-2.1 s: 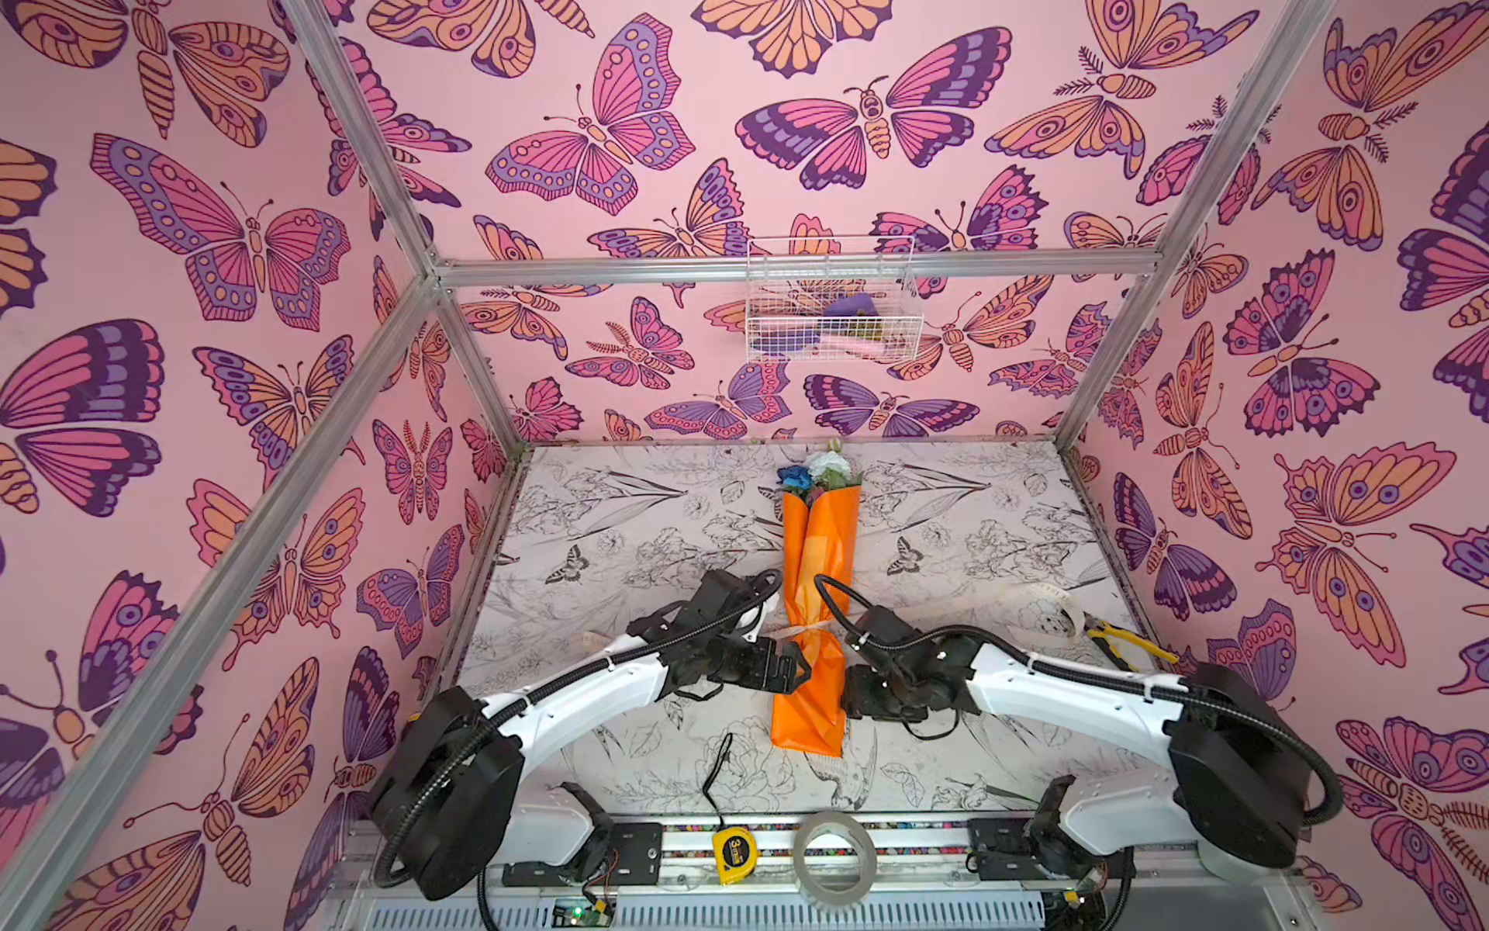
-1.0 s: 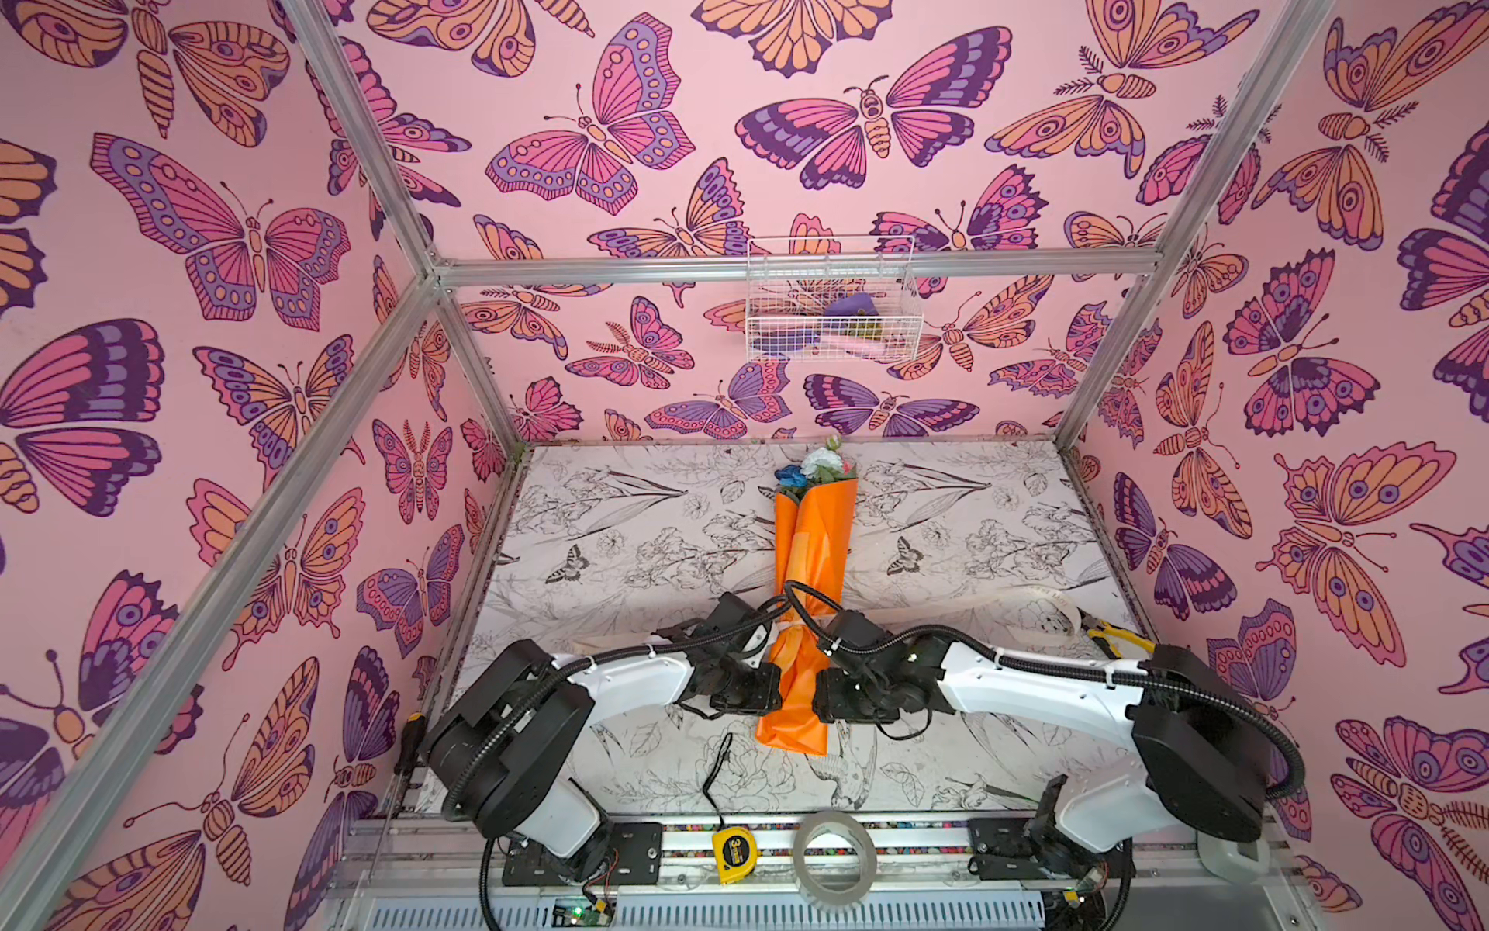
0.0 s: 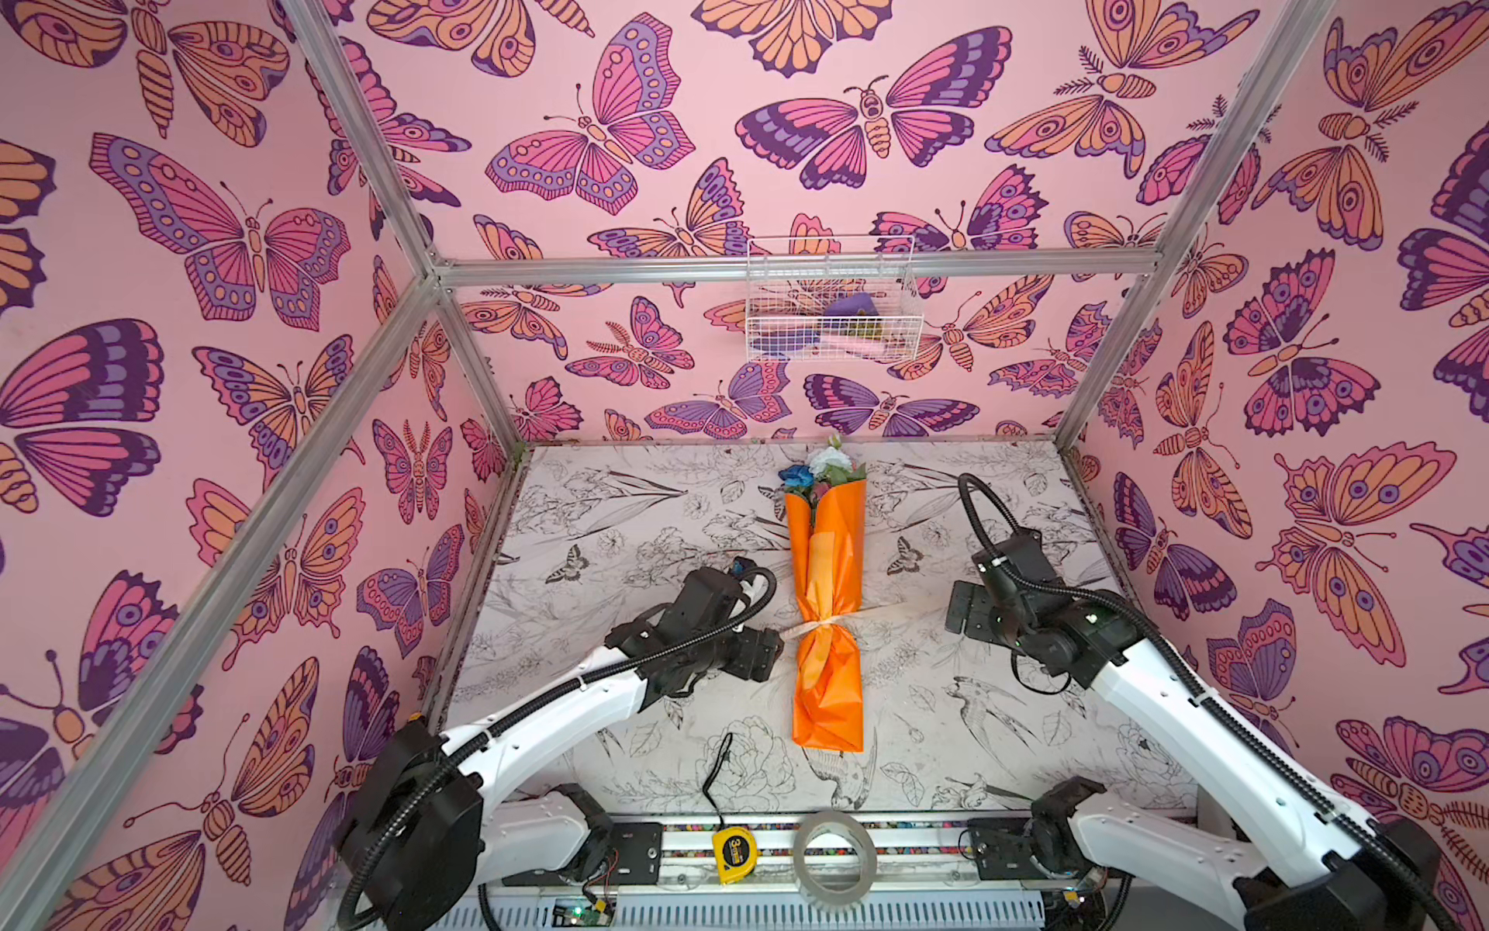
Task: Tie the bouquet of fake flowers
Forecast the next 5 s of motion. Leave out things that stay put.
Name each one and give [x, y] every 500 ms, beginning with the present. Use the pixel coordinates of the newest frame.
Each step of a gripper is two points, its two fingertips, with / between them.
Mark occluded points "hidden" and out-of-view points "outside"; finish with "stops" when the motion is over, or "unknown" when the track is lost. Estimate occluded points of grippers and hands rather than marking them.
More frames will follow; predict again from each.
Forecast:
left gripper: [777, 661]/[782, 645] [744, 680]/[756, 663] [739, 673]/[754, 655] [741, 668]/[757, 649] [746, 664]/[763, 645] [750, 662]/[766, 643] [751, 663]/[768, 645] [756, 652]/[771, 634] [766, 636]/[783, 617] [775, 638]/[791, 619] [784, 640]/[800, 621]
right gripper: [949, 626]/[954, 612] [954, 619]/[959, 605] [959, 617]/[964, 603] [959, 614]/[963, 600] [953, 612]/[958, 598] [949, 612]/[953, 598] [948, 612]/[952, 598] [973, 607]/[979, 594] [999, 593]/[1006, 582] [989, 563]/[996, 552] [989, 559]/[996, 547]

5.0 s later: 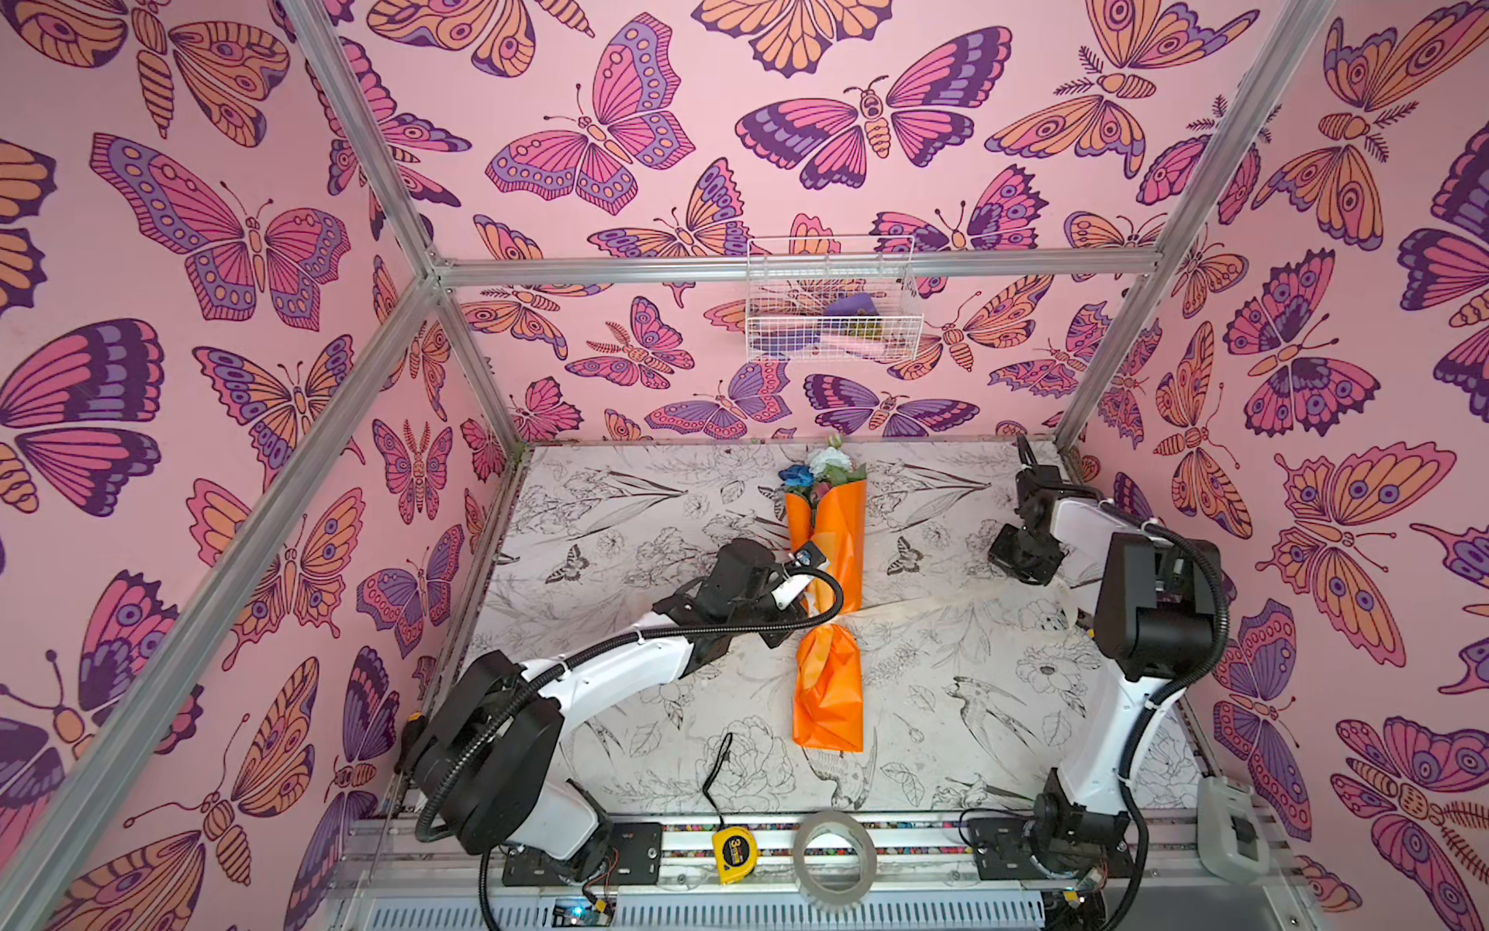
cream ribbon: [838, 619] [870, 607] [844, 598] [809, 598] [748, 626] [741, 635] [726, 642] [732, 653] [740, 657] [745, 645] [754, 635]
left gripper: [784, 640]/[800, 621] [791, 642]/[807, 626] [813, 648]/[827, 633] [832, 657]/[845, 643] [840, 681]/[854, 667] [840, 686]/[856, 672] [840, 682]/[854, 668] [824, 653]/[838, 637] [801, 625]/[815, 608] [790, 611]/[804, 591] [789, 605]/[803, 584]
right gripper: [989, 559]/[996, 547] [986, 519]/[993, 510] [857, 518]/[859, 506] [739, 530]/[736, 517] [680, 596]/[670, 588] [681, 638]/[666, 635] [721, 617]/[691, 612] [830, 588]/[816, 573] [883, 609]/[877, 588] [792, 715]/[782, 695] [718, 765]/[711, 745]

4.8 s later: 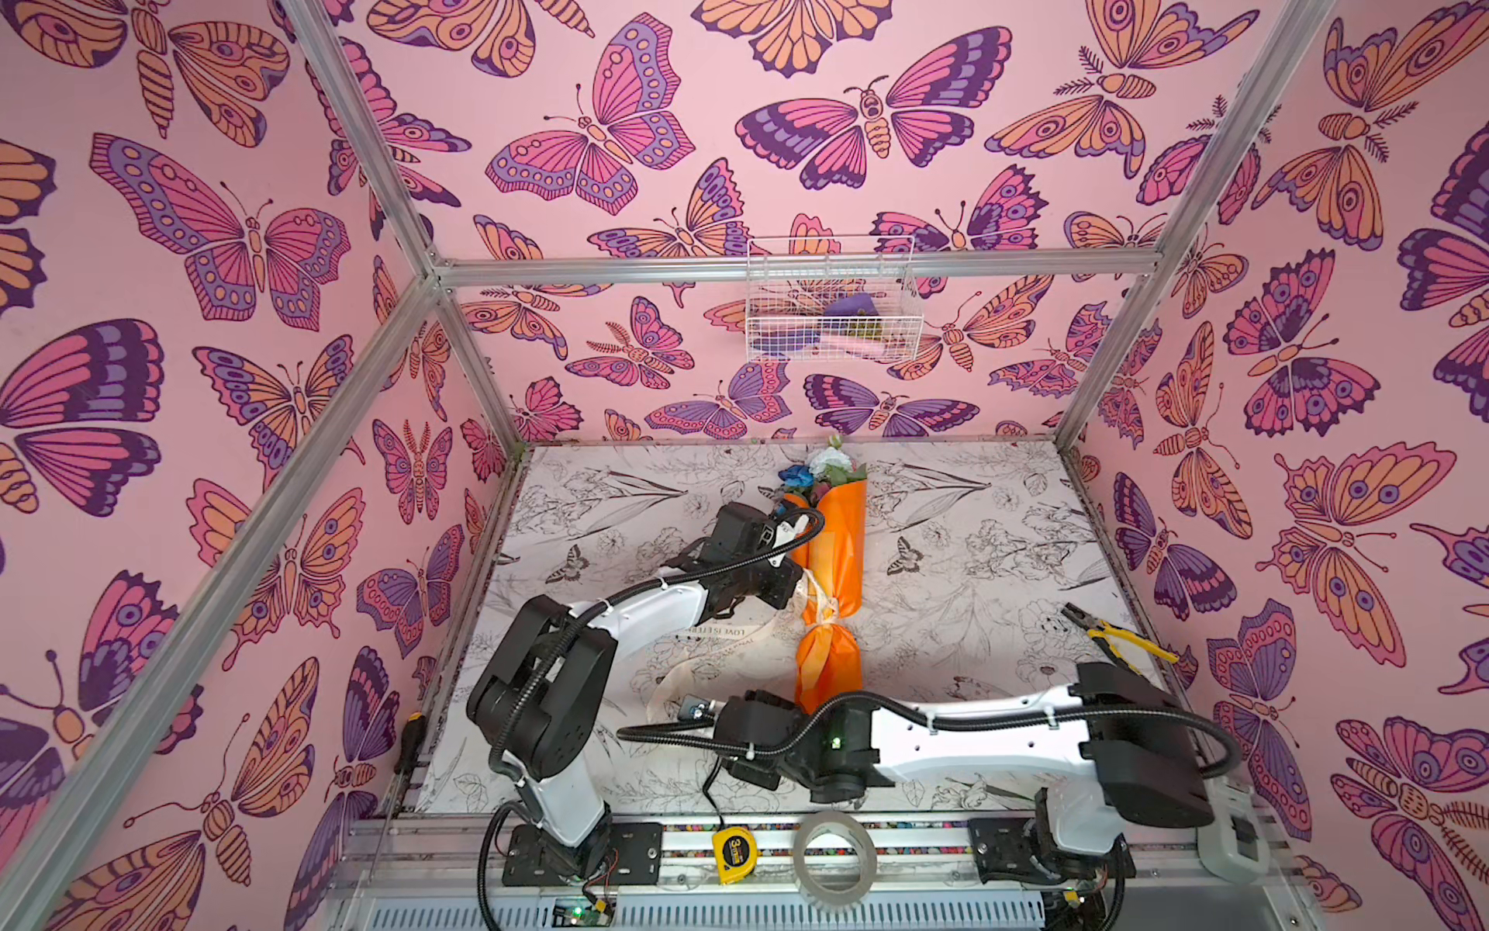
cream ribbon: [754, 635] [754, 634] [754, 633] [764, 633] [791, 625] [820, 619] [822, 629] [821, 631] [834, 631] stops
left gripper: [789, 605]/[803, 584] [789, 605]/[803, 584] [789, 605]/[803, 584] [785, 609]/[799, 590] [774, 622]/[786, 605] [762, 648]/[772, 632] [755, 678]/[766, 660] [759, 691]/[779, 661] [796, 648]/[821, 615] [778, 666]/[802, 636] [764, 692]/[780, 669]
right gripper: [724, 763]/[717, 742] [709, 768]/[702, 749] [694, 773]/[688, 756] [740, 753]/[728, 736] [849, 683]/[839, 660] [939, 647]/[934, 625] [951, 658]/[948, 637] [947, 661]/[945, 640] [943, 661]/[940, 640] [940, 659]/[940, 638] [958, 659]/[958, 641]

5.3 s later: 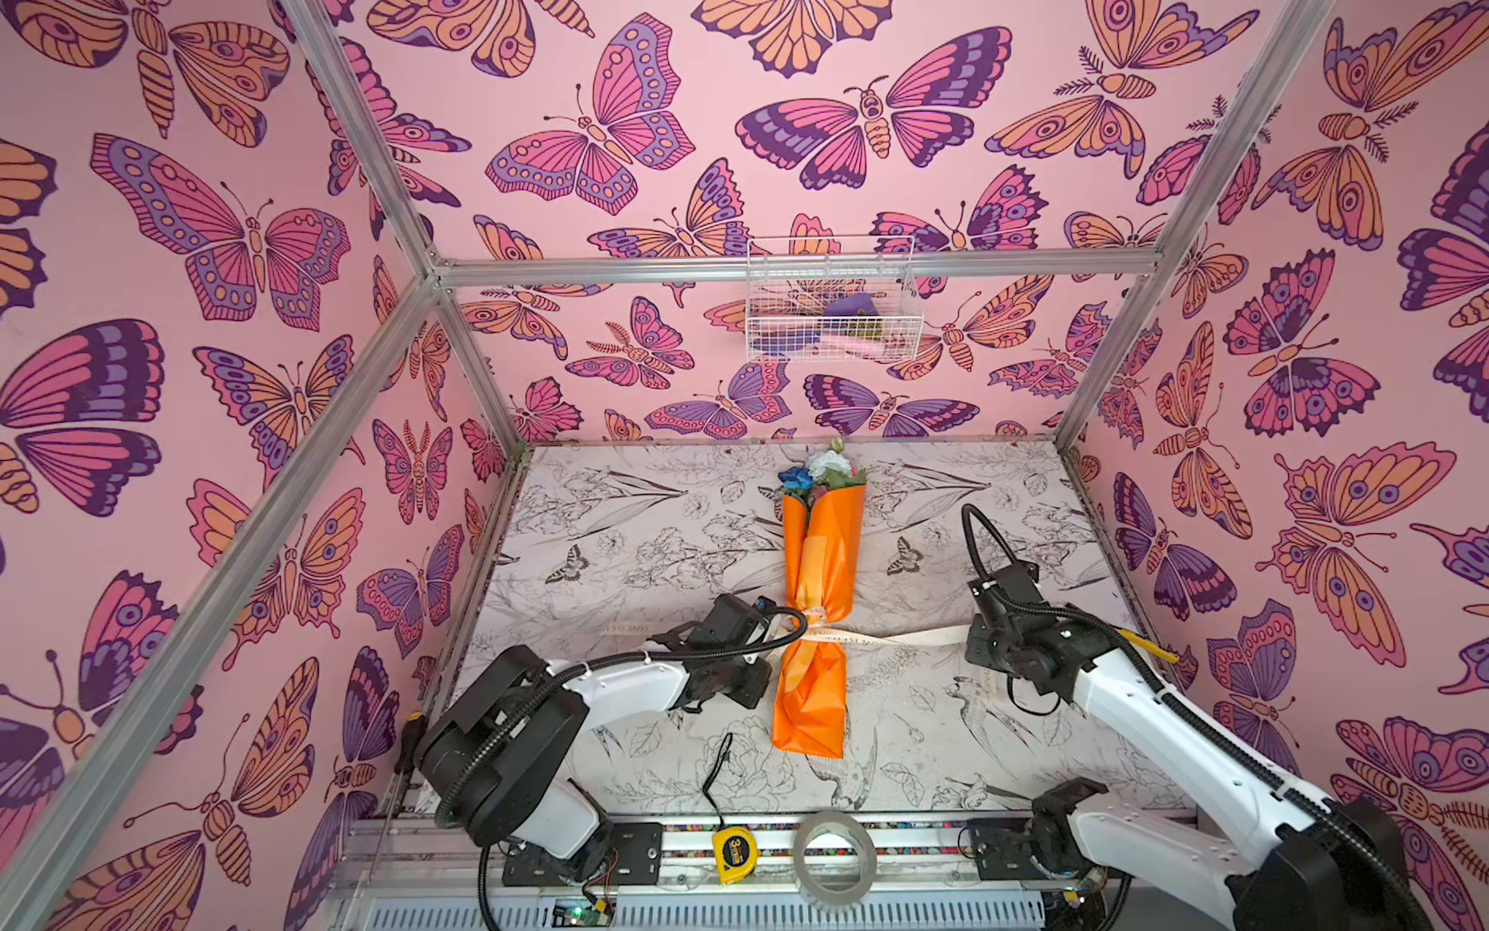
left gripper: [756, 705]/[768, 687] [768, 682]/[783, 660] [780, 656]/[800, 632] [785, 643]/[806, 618] stops
right gripper: [968, 659]/[968, 642] [962, 665]/[963, 647] [957, 672]/[958, 652] [925, 677]/[923, 657] [885, 680]/[877, 659] [872, 673]/[863, 650] [870, 662]/[863, 634] [852, 649]/[840, 628] [821, 652]/[807, 635] [806, 656]/[794, 642] [825, 650]/[813, 631]

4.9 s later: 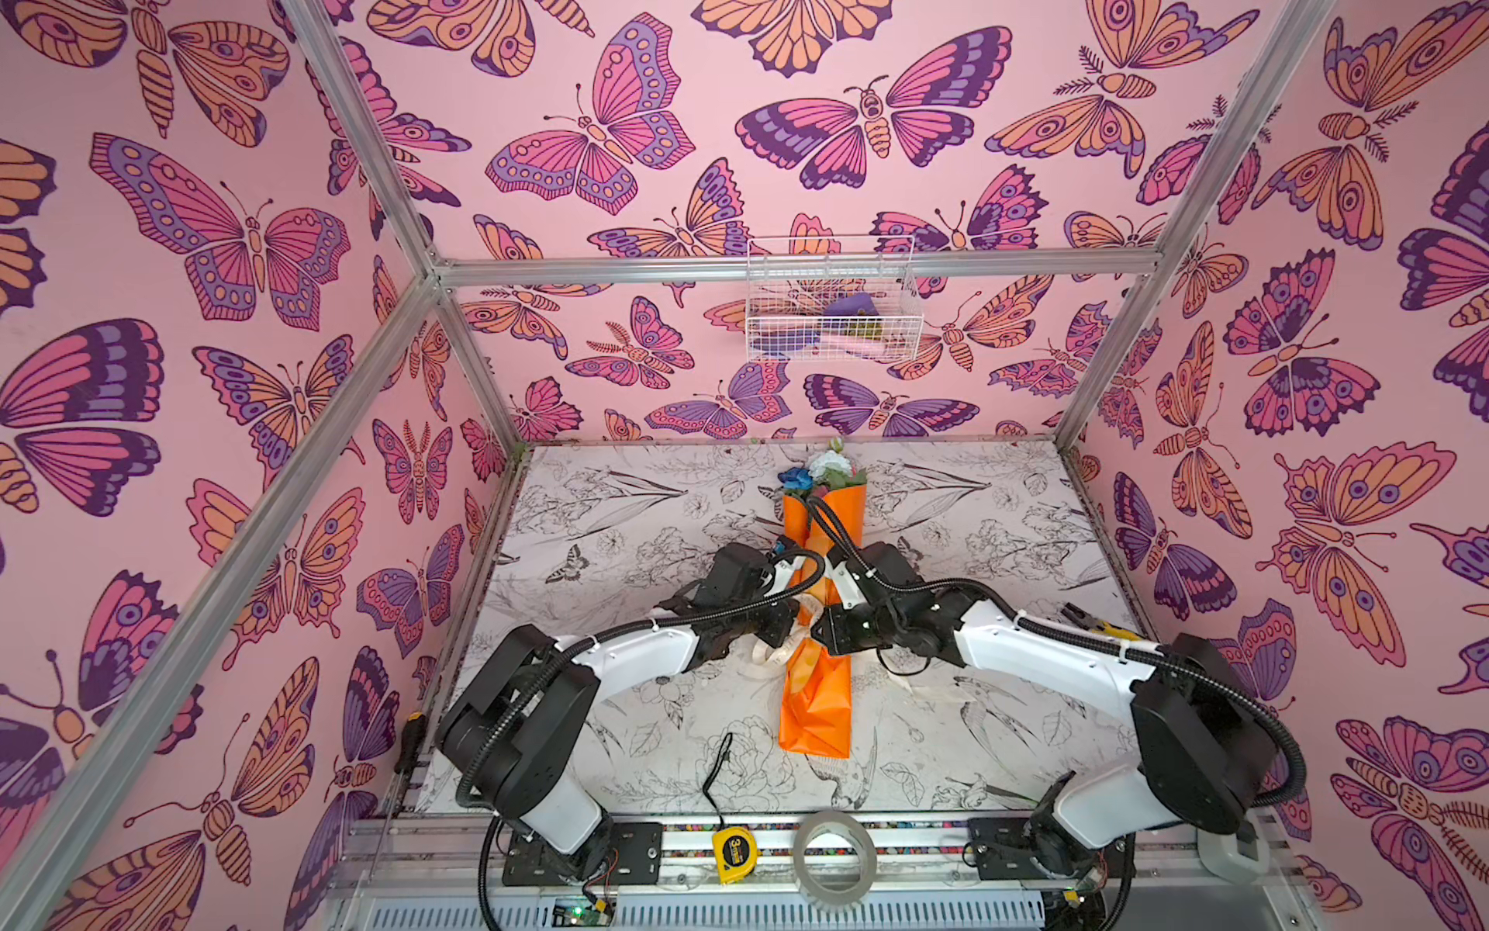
right gripper: [824, 649]/[812, 631] [831, 652]/[817, 633] [831, 649]/[817, 628] [838, 657]/[824, 636] [847, 666]/[833, 645] [831, 658]/[817, 637] [810, 642]/[798, 621] [808, 637]/[802, 618] [818, 639]/[813, 617] [832, 642]/[825, 617] [839, 632]/[832, 605]

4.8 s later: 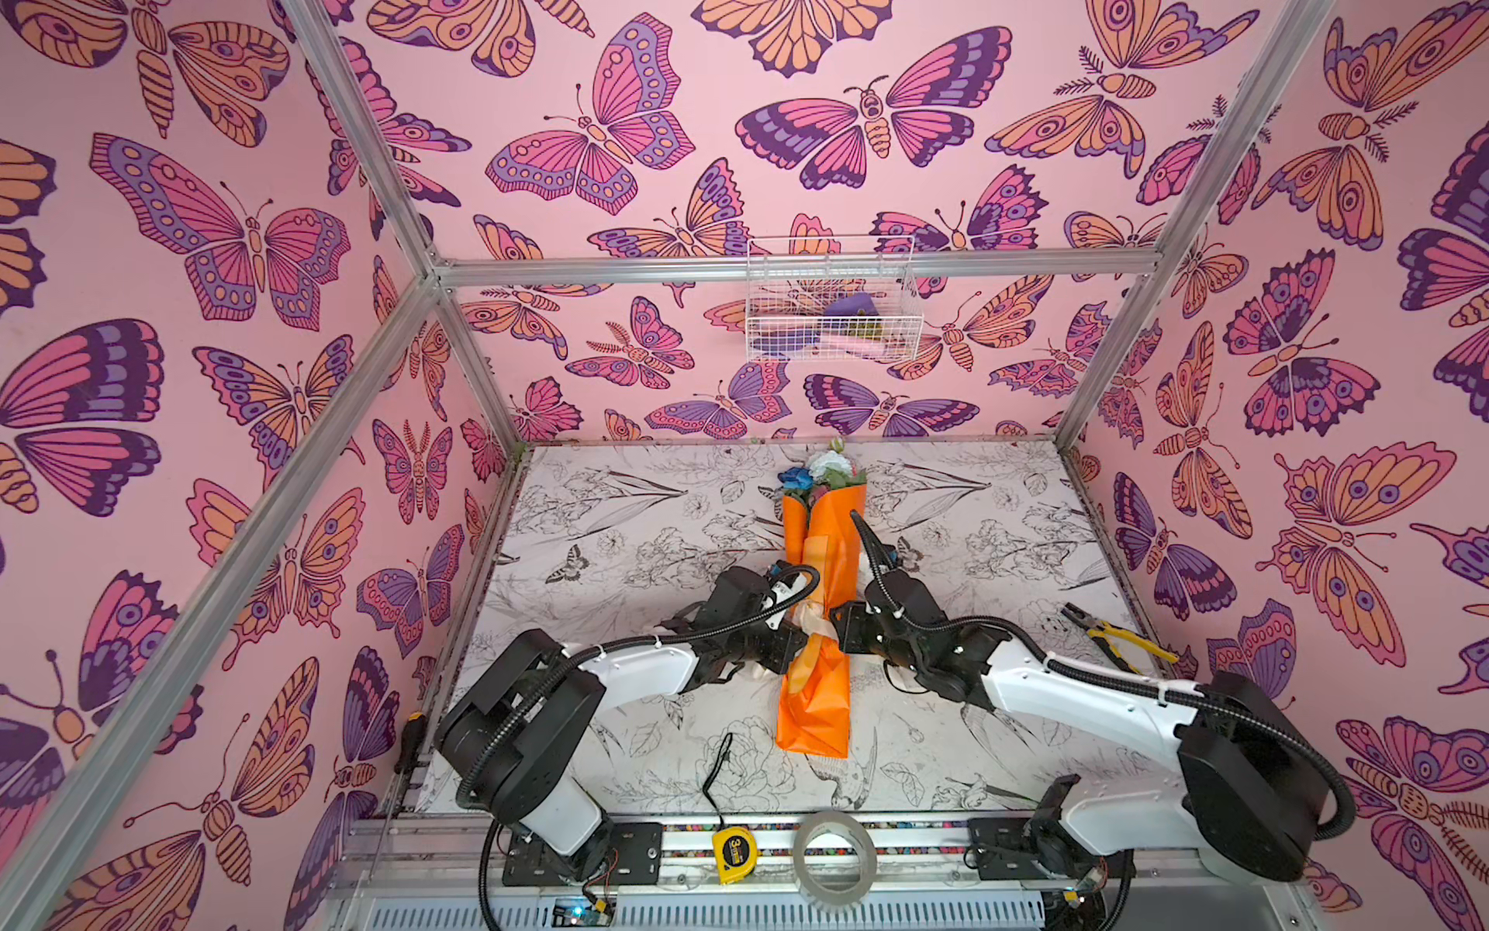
left gripper: [786, 670]/[807, 638] [782, 675]/[805, 640] [779, 675]/[803, 642] [778, 677]/[800, 643] [773, 677]/[800, 638] [775, 679]/[798, 637] [772, 675]/[798, 633] [770, 681]/[798, 639] [756, 670]/[780, 624] [750, 647]/[762, 614] [746, 651]/[755, 622]
right gripper: [840, 645]/[833, 617] [838, 605]/[831, 582] [819, 598]/[810, 580] [822, 608]/[813, 591] [823, 620]/[816, 606] [831, 625]/[824, 611] [803, 617]/[793, 601] [801, 625]/[789, 608] [804, 628]/[791, 612] [801, 640]/[783, 618] [795, 644]/[777, 619]

